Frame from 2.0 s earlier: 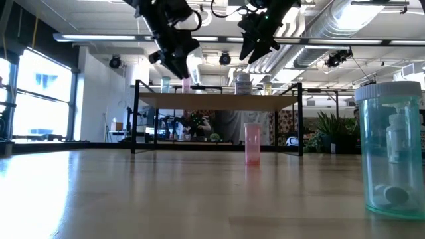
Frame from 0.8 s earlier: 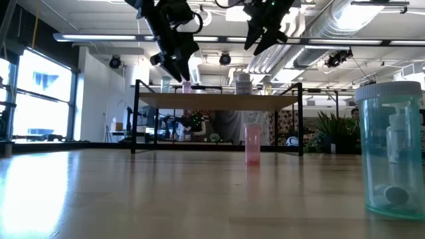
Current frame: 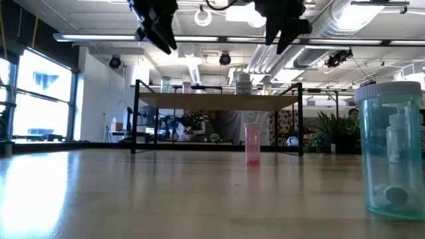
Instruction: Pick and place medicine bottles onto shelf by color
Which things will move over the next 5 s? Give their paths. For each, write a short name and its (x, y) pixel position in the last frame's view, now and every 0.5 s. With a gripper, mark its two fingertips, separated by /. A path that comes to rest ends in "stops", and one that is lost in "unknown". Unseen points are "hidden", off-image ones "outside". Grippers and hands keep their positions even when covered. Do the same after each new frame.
yellow pill bottle: hidden hidden hidden hidden hidden hidden hidden hidden hidden (267, 39) (270, 51)
robot's left gripper: (171, 53)/(176, 50) (167, 50)/(171, 44) (169, 46)/(172, 40) (170, 41)/(174, 32) (170, 38)/(175, 29) (170, 38)/(175, 30) (170, 39)/(175, 30) (170, 40)/(174, 33) (170, 44)/(173, 38) (169, 47)/(172, 42) (168, 48)/(172, 43)
robot's right gripper: (269, 47)/(279, 55) (318, 69)/(330, 75) (391, 60)/(409, 69) outside outside outside outside outside (311, 41)/(320, 48) (268, 29)/(273, 34) (270, 44)/(274, 48)

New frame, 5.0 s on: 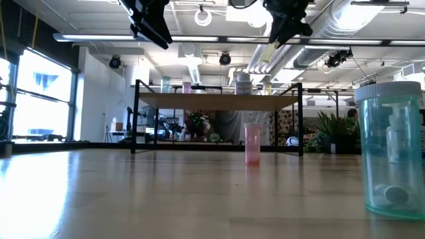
yellow pill bottle: (270, 51) (263, 64) (270, 80) (279, 83) (284, 84) stops
robot's left gripper: (168, 48)/(172, 43) (168, 48)/(172, 43) (168, 48)/(172, 43) (168, 48)/(172, 43) (168, 48)/(172, 43) (168, 48)/(172, 43) (168, 48)/(172, 42) (146, 54)/(150, 42) (100, 56)/(97, 38) outside outside
robot's right gripper: (270, 44)/(274, 48) (264, 56)/(267, 60) (271, 73)/(273, 75) (285, 76)/(287, 77) (285, 77)/(287, 79) (285, 78)/(287, 80) (278, 74)/(281, 76) (265, 56)/(268, 58) (263, 52)/(268, 55) (268, 48)/(273, 52) (264, 41)/(270, 46)

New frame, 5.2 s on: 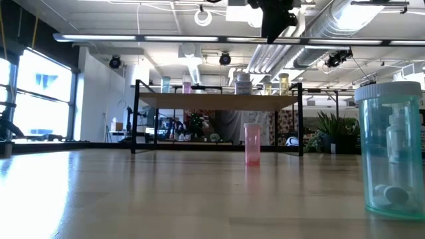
clear pill bottle: hidden hidden hidden hidden (11, 69) (123, 52) (166, 47) (182, 56) (183, 72) (176, 82) (177, 82)
robot's left gripper: outside outside outside outside outside (124, 48)/(126, 42) (166, 43)/(169, 39) (181, 51)/(184, 49) (183, 69)/(185, 66) (178, 79)/(178, 77) (179, 79)/(179, 77)
robot's right gripper: (264, 39)/(269, 45) (264, 39)/(269, 44) (264, 39)/(269, 44) (264, 39)/(269, 44) (259, 38)/(265, 43) (259, 38)/(265, 43) (255, 37)/(261, 42) (254, 40)/(259, 45) (254, 40)/(260, 46) (252, 31)/(259, 39) (255, 14)/(264, 25)

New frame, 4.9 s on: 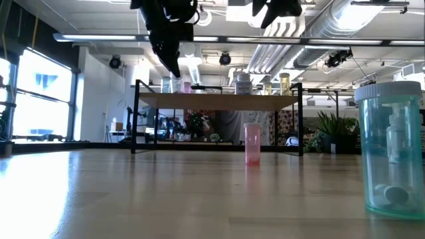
robot's left gripper: (179, 79)/(179, 77) (179, 79)/(178, 78) (188, 63)/(188, 61) (184, 41)/(182, 36) (160, 19)/(154, 6) (136, 24)/(127, 7) (134, 31)/(128, 16) (134, 31)/(128, 15) (134, 31)/(128, 15) (136, 30)/(131, 14) (137, 31)/(132, 17)
robot's right gripper: (255, 18)/(263, 28) (262, 1)/(274, 12) outside/(291, 8) (276, 19)/(293, 25) (286, 46)/(302, 48) (295, 83)/(306, 83) (279, 73)/(287, 81) (251, 81)/(258, 91) (254, 103)/(256, 112) (248, 122)/(249, 127) (251, 129)/(252, 132)

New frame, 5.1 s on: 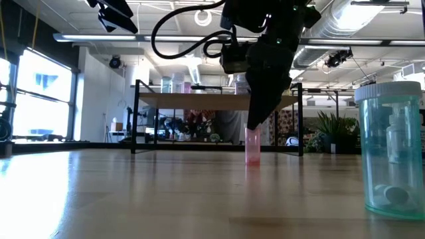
pink pill bottle: (252, 144) (252, 141) (239, 99) (237, 48) (249, 35) (255, 62) (253, 79) (254, 83) stops
robot's left gripper: (137, 31)/(132, 17) (138, 32)/(134, 19) (141, 33)/(139, 21) (158, 26)/(159, 15) (169, 40)/(173, 33) (172, 52)/(177, 45) (172, 52)/(177, 45) (172, 52)/(177, 45) (172, 52)/(177, 45) (174, 50)/(177, 43) (187, 29)/(187, 17)
robot's right gripper: (251, 130)/(252, 132) (250, 127)/(251, 129) (238, 87)/(241, 92) (240, 36)/(242, 41) (251, 25)/(253, 29) (256, 60)/(257, 62) (252, 73)/(253, 75) (253, 77)/(254, 79) (254, 78)/(255, 80) (248, 69)/(251, 72) (239, 46)/(245, 51)

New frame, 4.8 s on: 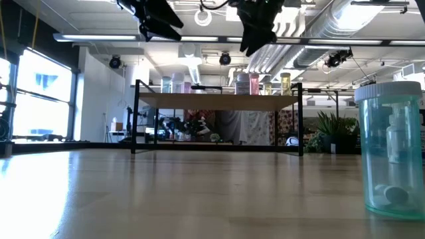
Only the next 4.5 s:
robot's left gripper: (181, 39)/(183, 29) (189, 13)/outside outside (173, 2)/outside outside outside stops
robot's right gripper: (241, 52)/(247, 57) (233, 29)/(241, 36) (236, 14)/(245, 22) outside/(271, 3) outside outside outside/(376, 0) (366, 64)/(404, 79) (363, 116)/(396, 117) (367, 111)/(382, 111)

